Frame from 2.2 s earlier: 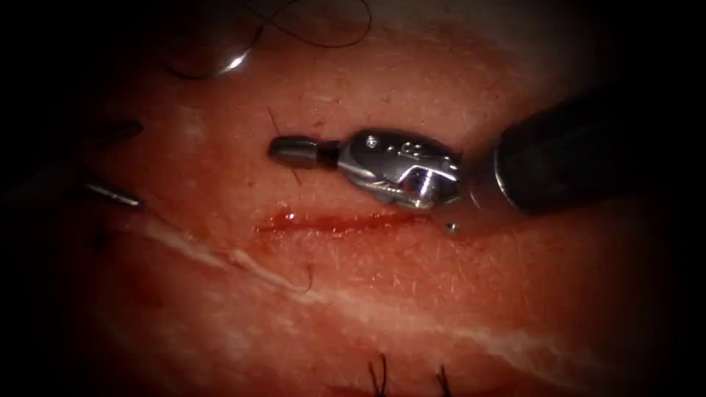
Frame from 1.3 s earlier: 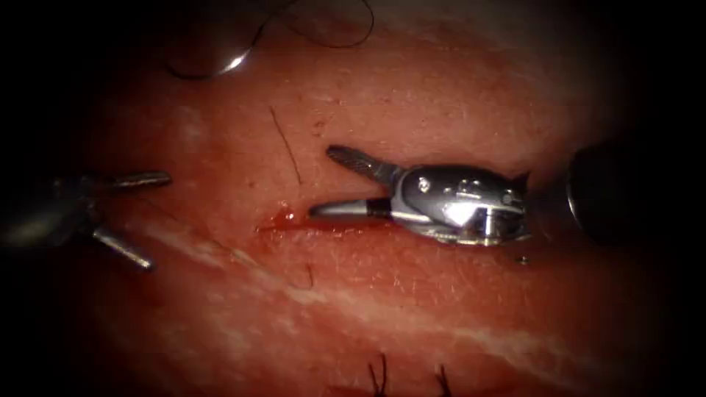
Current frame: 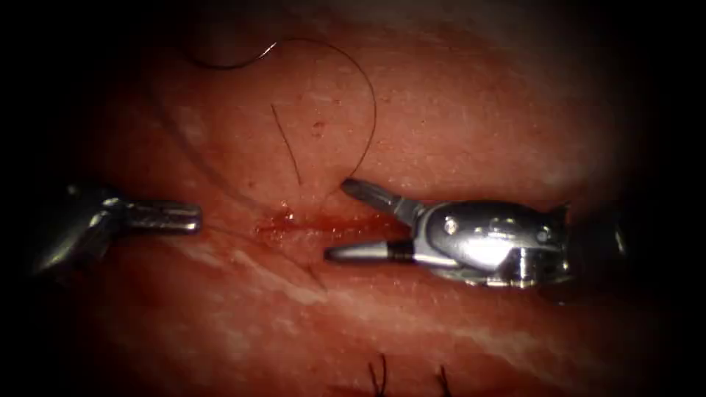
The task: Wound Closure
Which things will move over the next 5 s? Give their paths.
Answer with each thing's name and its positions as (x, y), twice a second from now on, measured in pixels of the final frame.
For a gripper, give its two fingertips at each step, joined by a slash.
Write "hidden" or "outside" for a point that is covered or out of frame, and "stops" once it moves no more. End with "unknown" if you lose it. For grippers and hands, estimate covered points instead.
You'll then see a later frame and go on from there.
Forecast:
curved suture needle: (229, 62) (227, 63) (224, 63) (223, 63) (222, 63) (220, 66) stops
black suture thread: (281, 171) (289, 215) (279, 218) (272, 218) (285, 210) (297, 175) (296, 170) (298, 165) (299, 165) (297, 176) (282, 189)
left gripper: (201, 213)/(201, 226) (249, 232)/(248, 245) (236, 228)/(236, 241) (212, 225)/(211, 237) (208, 231)/(207, 244) (219, 254)/(218, 267) (226, 257)/(225, 270) (227, 257)/(226, 270) (230, 254)/(229, 267) (220, 231)/(219, 286) (193, 220)/(190, 330)
right gripper: (343, 184)/(325, 255) (314, 224)/(299, 304) (362, 251)/(352, 328) (326, 322)/(320, 394) (213, 286)/(202, 365) (251, 223)/(235, 298) (258, 266)/(257, 301) (265, 244)/(260, 292) (261, 248)/(257, 283) (270, 260)/(270, 271) (294, 259)/(294, 270)

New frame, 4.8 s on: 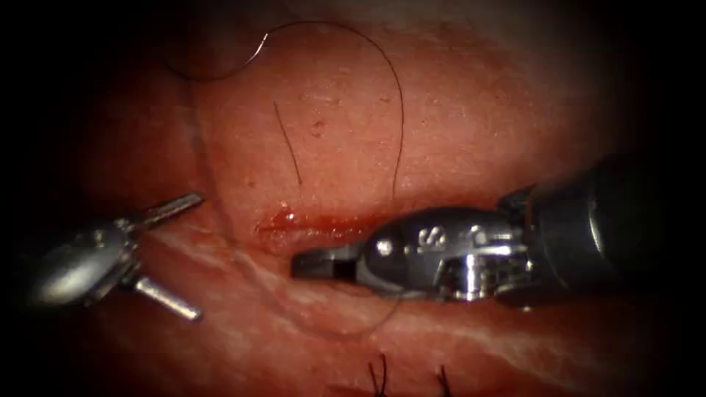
black suture thread: (293, 193) (265, 182) (256, 168) (248, 154) (254, 187) (259, 221) (259, 225) (262, 226) (269, 224) (278, 222) (285, 221)
left gripper: (202, 198)/(200, 316) (179, 251)/(176, 351) (184, 247)/(183, 303) (190, 243)/(189, 255) (186, 239)/(185, 251) (182, 235)/(182, 247) (177, 240)/(176, 253) (184, 242)/(182, 254) (205, 242)/(205, 252) (230, 240)/(230, 249) (250, 241)/(250, 249)
right gripper: (292, 260)/(292, 271) (296, 257)/(296, 268) (295, 262)/(295, 273) (293, 267)/(293, 278) (290, 267)/(290, 278) (286, 268)/(286, 279) (420, 239)/(412, 305) (347, 246)/(345, 268) (297, 233)/(294, 254) (266, 213)/(258, 249) (241, 200)/(230, 247)

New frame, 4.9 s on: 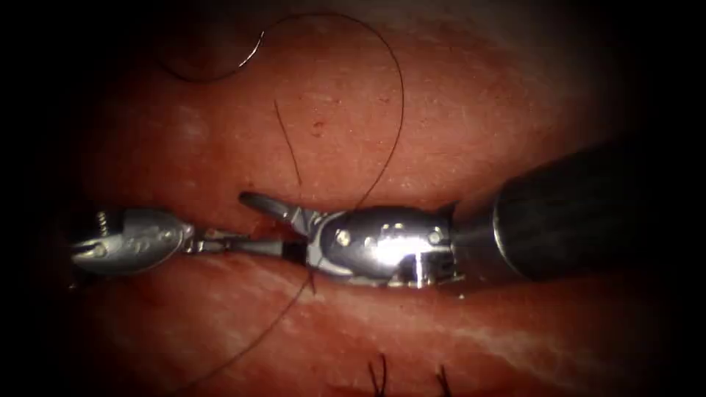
black suture thread: (285, 221) (286, 224) (287, 225) (289, 220) (286, 217) (285, 216) (293, 221) (305, 226) (298, 220) (292, 215) (295, 195)
left gripper: (250, 239)/(250, 247) (249, 246)/(249, 256) (252, 241)/(252, 253) (272, 199)/(271, 211) (274, 201)/(272, 212) (272, 213)/(271, 223) (272, 239)/(271, 248) (280, 255)/(279, 266) (287, 233)/(286, 244) (290, 215)/(289, 226) (273, 189)/(272, 200)
right gripper: (240, 197)/(229, 245) (244, 210)/(233, 256) (246, 223)/(235, 267) (240, 231)/(232, 276) (245, 229)/(236, 271) (252, 224)/(244, 264) (264, 208)/(255, 245) (276, 188)/(262, 224) (298, 165)/(276, 201) (300, 153)/(281, 178) (280, 173)/(276, 181)

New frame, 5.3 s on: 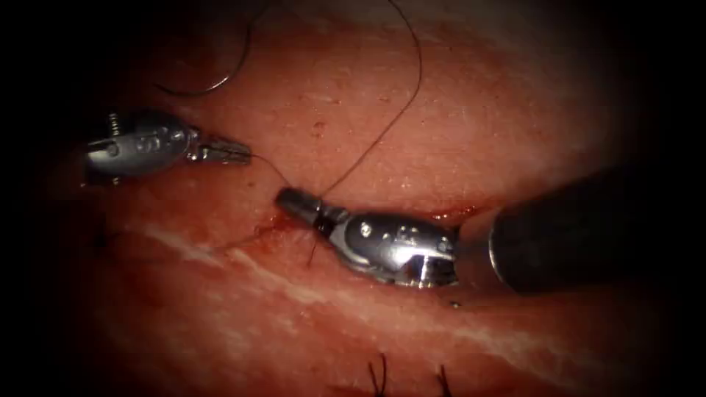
black suture thread: (298, 165) (298, 150) (298, 142) (299, 161) (299, 169) (301, 178) (301, 189) (282, 176) (266, 168) (259, 173) (254, 177)
left gripper: (252, 150)/(249, 160) (271, 76)/(269, 85) (287, 16)/(285, 24) (290, 11)/(287, 20) (285, 18)/(283, 28) (273, 75)/(271, 85) (265, 157)/(264, 169) (270, 218)/(269, 231) (281, 240)/(280, 251) (293, 244)/(292, 255) (303, 250)/(302, 261)
right gripper: (281, 193)/(277, 201) (287, 247)/(282, 255) (293, 298)/(287, 306) (295, 340)/(289, 348) (290, 352)/(285, 361) (313, 336)/(293, 381) (319, 275)/(304, 328) (297, 231)/(293, 257) (281, 222)/(280, 237) (272, 222)/(274, 233) (271, 229)/(274, 237)

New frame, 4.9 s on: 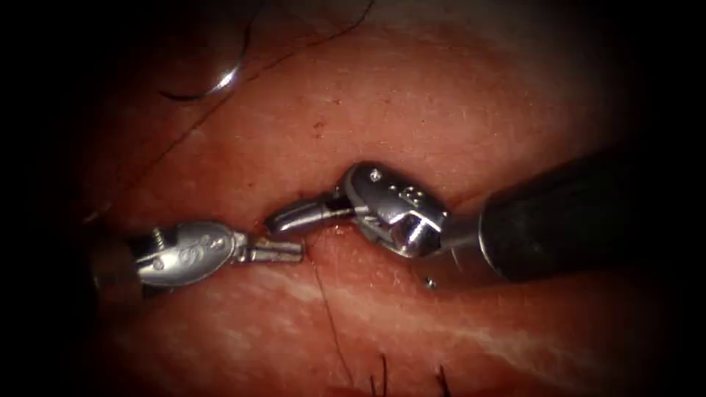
curved suture needle: (213, 85) (213, 85) (213, 85) (213, 85) (213, 85) (213, 85) (219, 84) (225, 85) stops
black suture thread: (254, 176) (256, 180) (258, 182) (260, 182) (253, 182) (244, 179) (282, 196) (306, 223) (304, 234) (305, 237) (305, 241)
left gripper: (303, 247)/(302, 258) (303, 262)/(301, 273) (302, 261)/(301, 272) (301, 253)/(300, 264) (296, 255)/(295, 266) (282, 266)/(281, 277) (267, 307)/(266, 319) (251, 355)/(250, 367) outside outside outside
right gripper: (266, 222)/(269, 230) (289, 258)/(295, 264) (298, 272)/(325, 291) (296, 276)/(351, 311) (308, 311)/(335, 327) (311, 298)/(319, 303) (308, 244)/(316, 250) (315, 204)/(321, 210) (315, 182)/(320, 189) (307, 166)/(312, 174) (299, 151)/(303, 160)

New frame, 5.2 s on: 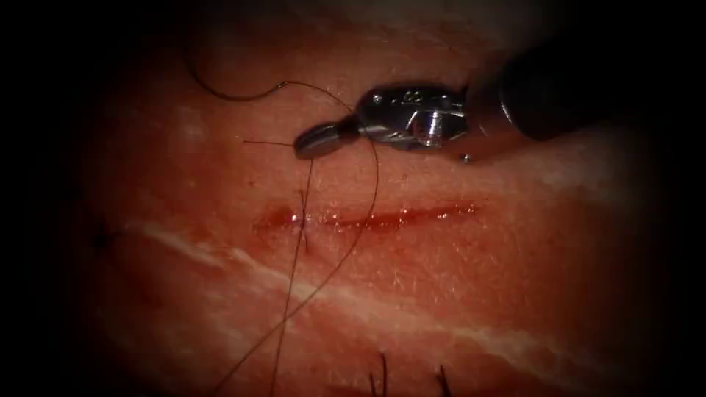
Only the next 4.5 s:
black suture thread: (306, 243) (294, 227) (283, 217) (284, 222) (286, 221) (281, 210) (292, 204) (303, 197) stops
left gripper: outside outside (192, 222)/(192, 236) (228, 214)/(228, 228) (264, 210)/(263, 223) (286, 193)/(285, 205) (285, 196)/(284, 209) (285, 200)/(283, 212) (298, 204)/(296, 217) (303, 197)/(301, 210)
right gripper: (296, 144)/(300, 154) (310, 160)/(314, 197) (319, 182)/(321, 242) (324, 203)/(317, 255) (327, 209)/(316, 243) (282, 230)/(279, 239) (286, 202)/(276, 218) (289, 173)/(272, 197) (304, 150)/(287, 167) (318, 146)/(295, 159)

